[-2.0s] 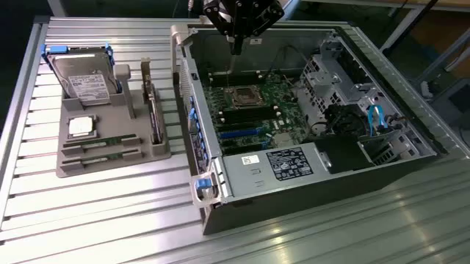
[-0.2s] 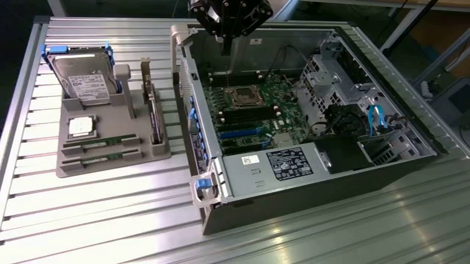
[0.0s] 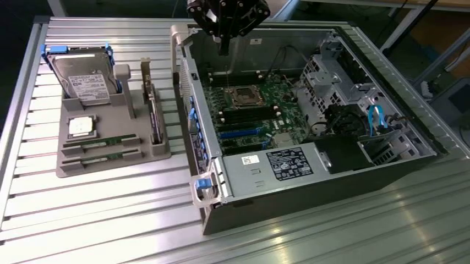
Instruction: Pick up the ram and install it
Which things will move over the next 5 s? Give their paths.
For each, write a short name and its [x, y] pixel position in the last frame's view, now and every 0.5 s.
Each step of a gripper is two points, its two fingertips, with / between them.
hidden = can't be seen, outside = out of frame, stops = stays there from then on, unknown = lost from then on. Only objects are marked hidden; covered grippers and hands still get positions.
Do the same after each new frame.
gripper: [205, 59]/[205, 59] [195, 60]/[195, 60] [188, 60]/[188, 60] [180, 60]/[179, 60] [170, 61]/[170, 61] [163, 61]/[162, 61] [153, 61]/[153, 61] [142, 62]/[142, 62] [125, 63]/[125, 63] [112, 64]/[112, 64] [91, 66]/[91, 66]

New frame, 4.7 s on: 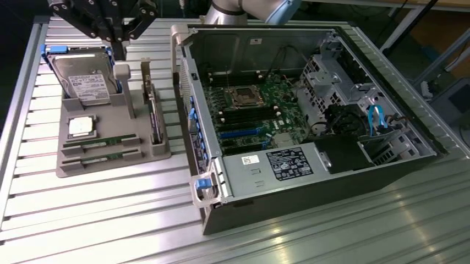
gripper: [106, 64]/[106, 64] [84, 67]/[84, 67] [76, 67]/[76, 67] [68, 68]/[68, 68] [64, 68]/[64, 68] [63, 68]/[63, 68] [62, 68]/[62, 68] stops

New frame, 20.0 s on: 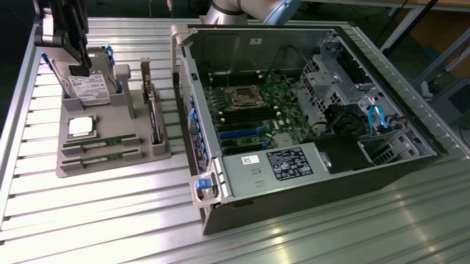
gripper: [62, 78]/[61, 80] [63, 76]/[61, 83] [63, 77]/[61, 83] [65, 80]/[62, 87] [67, 85]/[65, 91] [69, 91]/[67, 97] [71, 95]/[69, 102] [74, 102]/[72, 108] [76, 105]/[74, 112] [78, 111]/[77, 117] [80, 115]/[78, 121]

